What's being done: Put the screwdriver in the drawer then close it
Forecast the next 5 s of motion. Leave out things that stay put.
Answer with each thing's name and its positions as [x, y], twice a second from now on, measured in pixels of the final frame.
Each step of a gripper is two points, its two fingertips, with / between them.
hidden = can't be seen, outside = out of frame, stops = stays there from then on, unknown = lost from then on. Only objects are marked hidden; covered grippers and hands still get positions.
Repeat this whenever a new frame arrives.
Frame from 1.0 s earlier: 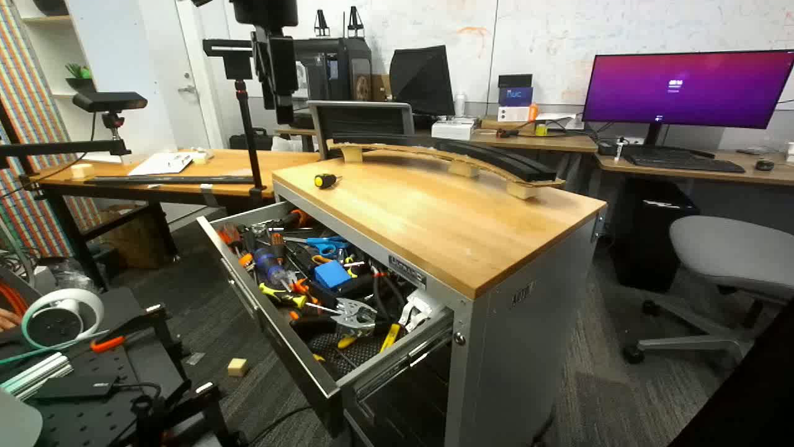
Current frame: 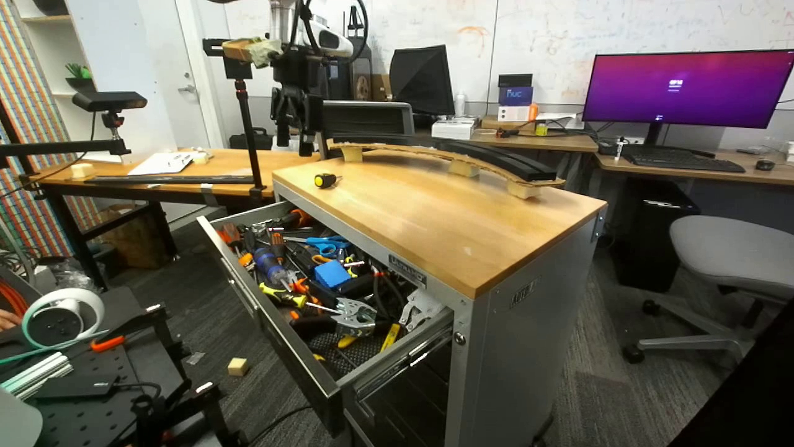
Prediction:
stubby yellow and black screwdriver: [326, 180] [326, 180] [326, 180] [325, 180] [312, 184] [304, 199] [298, 217] [292, 236] [290, 240] [294, 240] hidden
metal tool drawer with dark front: [315, 291] [315, 291] [315, 291] [315, 291] [315, 291] [315, 291] [315, 291] [315, 291] [315, 291] [321, 288] [356, 275]
gripper: [306, 157]/[285, 148] [329, 166]/[302, 163] [340, 175]/[314, 171] [341, 184]/[327, 182] [325, 187]/[313, 186] [304, 192]/[289, 191] [310, 197]/[272, 193] [283, 240]/[247, 229] [226, 277]/[208, 257] [229, 288]/[228, 279] [276, 262]/[276, 262]

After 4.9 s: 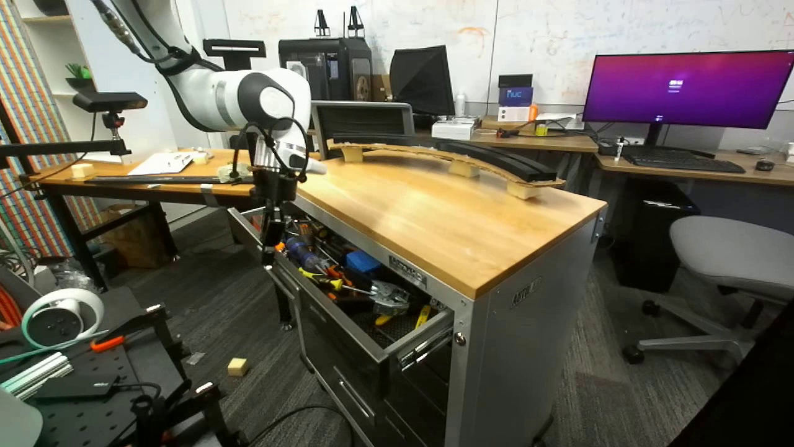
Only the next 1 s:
metal tool drawer with dark front: [351, 277] [388, 262] [405, 254]
gripper: [269, 265]/[269, 265] [315, 250]/[314, 250] [338, 241]/[337, 242]

